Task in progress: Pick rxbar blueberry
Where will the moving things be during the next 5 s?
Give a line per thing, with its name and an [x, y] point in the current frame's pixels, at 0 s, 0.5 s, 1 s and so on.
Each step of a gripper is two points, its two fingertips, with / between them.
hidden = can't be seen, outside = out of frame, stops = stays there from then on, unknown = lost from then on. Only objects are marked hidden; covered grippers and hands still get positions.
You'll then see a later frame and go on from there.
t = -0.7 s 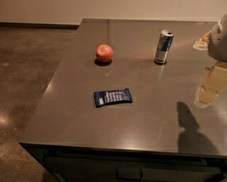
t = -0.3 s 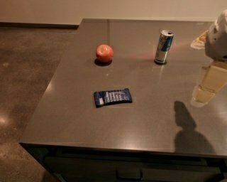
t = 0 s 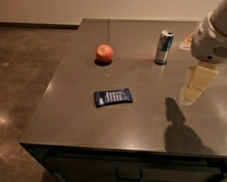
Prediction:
blue RXBAR snack bar: [113, 98] [113, 98] [113, 98] [113, 98] [113, 98] [113, 98] [113, 98] [113, 98] [113, 98] [115, 98] [118, 94]
robot gripper: [185, 103]/[181, 47] [167, 103]/[163, 51] [152, 105]/[148, 59] [139, 110]/[136, 67] [129, 115]/[126, 73] [125, 115]/[121, 76] [120, 115]/[117, 79] [116, 113]/[113, 83] [116, 107]/[113, 87] [117, 103]/[115, 89] [120, 100]/[118, 86]

